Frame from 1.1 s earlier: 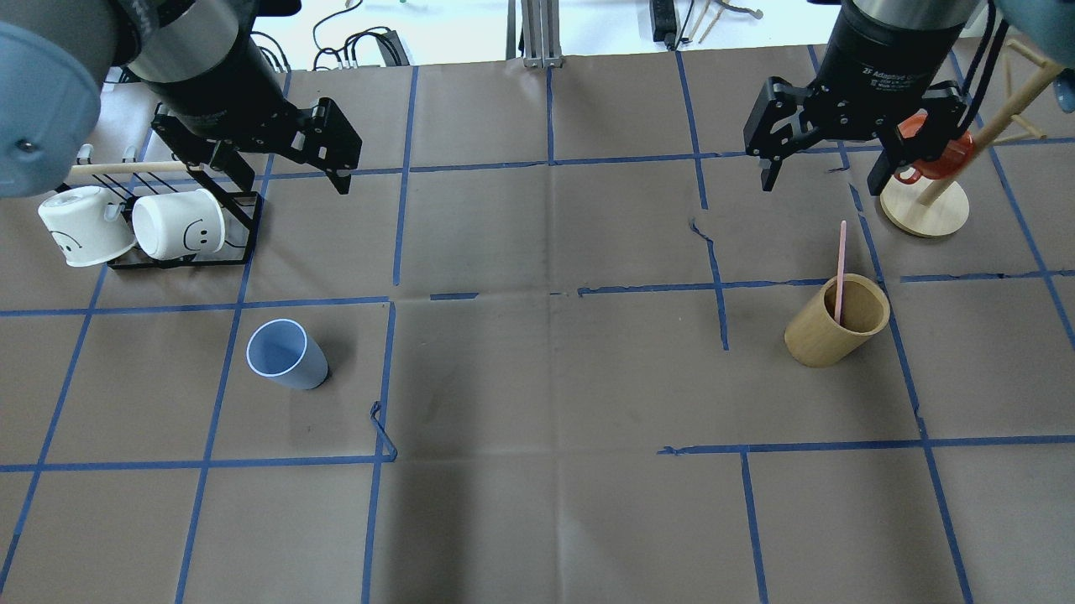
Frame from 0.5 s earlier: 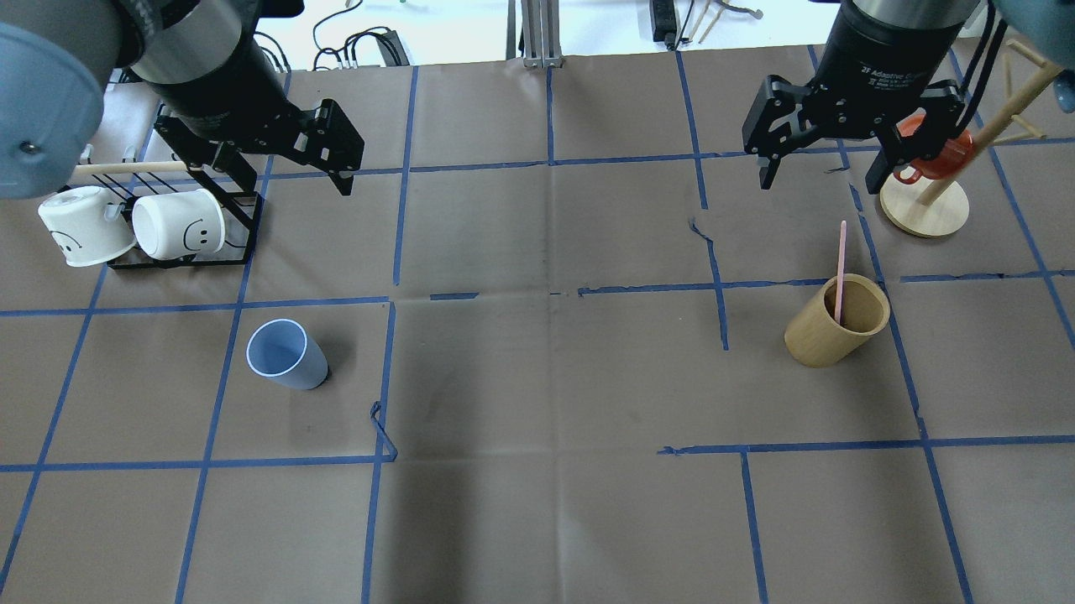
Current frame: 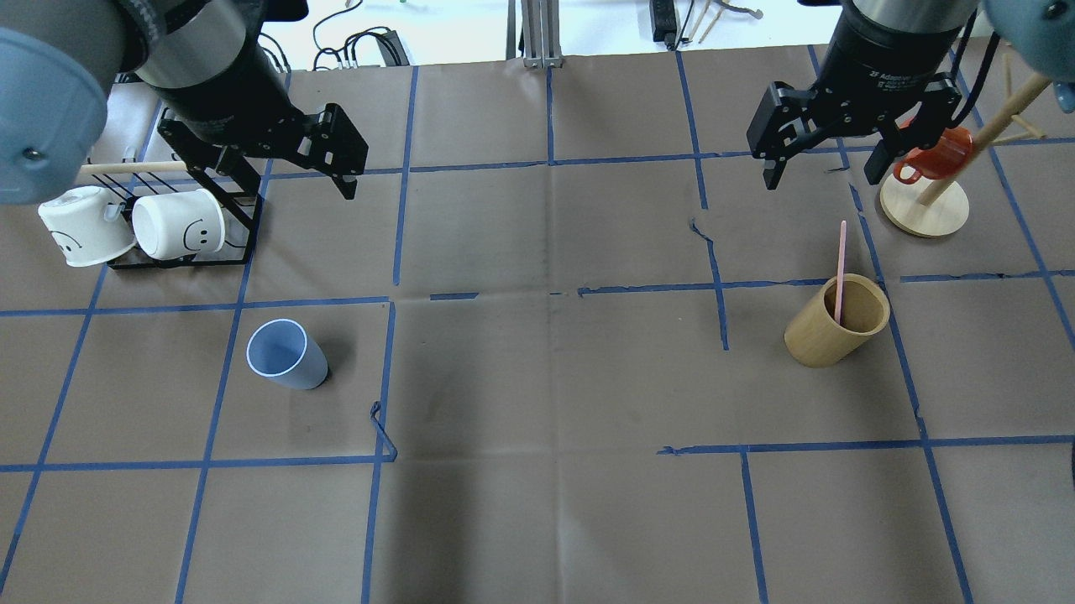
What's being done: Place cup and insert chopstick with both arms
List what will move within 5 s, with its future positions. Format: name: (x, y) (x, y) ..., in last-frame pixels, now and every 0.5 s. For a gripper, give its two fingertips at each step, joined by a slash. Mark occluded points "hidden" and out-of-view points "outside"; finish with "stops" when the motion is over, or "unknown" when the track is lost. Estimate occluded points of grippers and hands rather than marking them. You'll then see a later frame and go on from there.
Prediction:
light blue cup: (289, 354) (289, 354) (289, 354) (289, 354) (289, 354) (296, 351) (334, 314) (479, 275) (533, 280) (545, 280) (549, 276)
pink chopstick: (840, 284) (840, 284) (840, 284) (840, 284) (840, 284) (840, 287) (860, 253) (864, 214) (839, 206) (810, 197) (776, 181)
robot's left gripper: (257, 187)/(346, 190) (261, 240)/(346, 241) (258, 314)/(334, 314) (263, 343)/(330, 345) (286, 345)/(334, 347) (311, 343)/(315, 343) (360, 298)/(363, 298) (510, 259)/(513, 258) (558, 267)/(560, 267) (544, 263)/(575, 261) (482, 228)/(550, 227)
robot's right gripper: (773, 182)/(867, 179) (832, 191)/(915, 177) (820, 227)/(892, 211) (810, 246)/(879, 230) (821, 245)/(863, 235) (844, 228)/(848, 227) (870, 172)/(875, 171) (872, 120)/(878, 119) (838, 114)/(843, 114) (829, 120)/(834, 120) (808, 103)/(814, 103)

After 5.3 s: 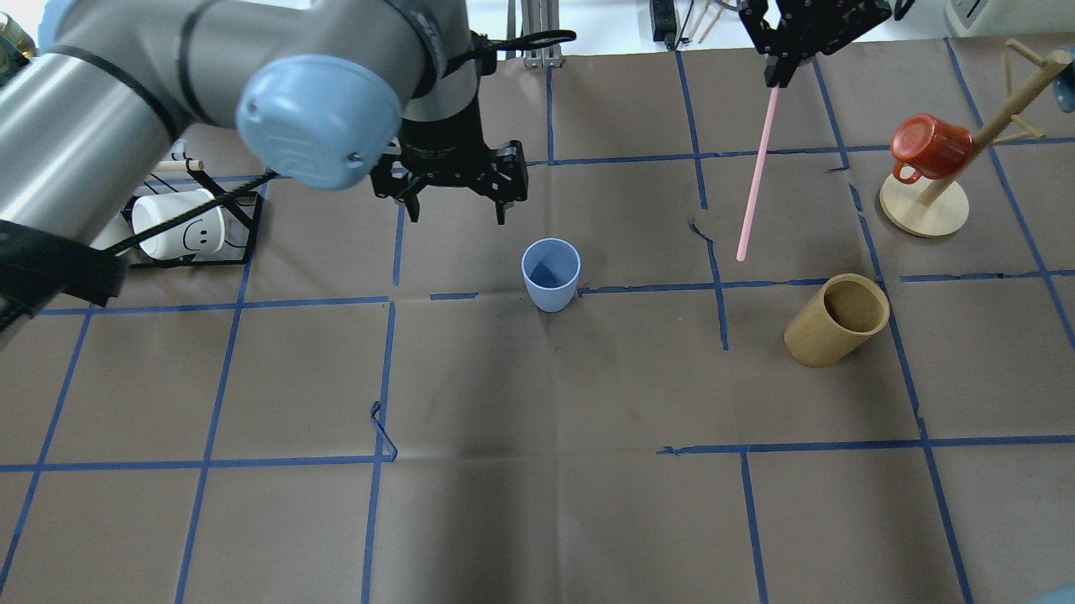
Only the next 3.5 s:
pink chopstick: (758, 173) (656, 157) (567, 166) (554, 206) (559, 228) stops
robot's left gripper: (418, 213)/(496, 215) (311, 194)/(397, 202) (239, 208)/(327, 215) (232, 215)/(324, 214) stops
robot's right gripper: (773, 81)/(778, 81) (654, 53)/(659, 53) (565, 89)/(569, 90) (561, 129)/(565, 130) (553, 141)/(575, 144) (575, 107)/(647, 113) (705, 122)/(793, 120) (754, 166)/(844, 167)

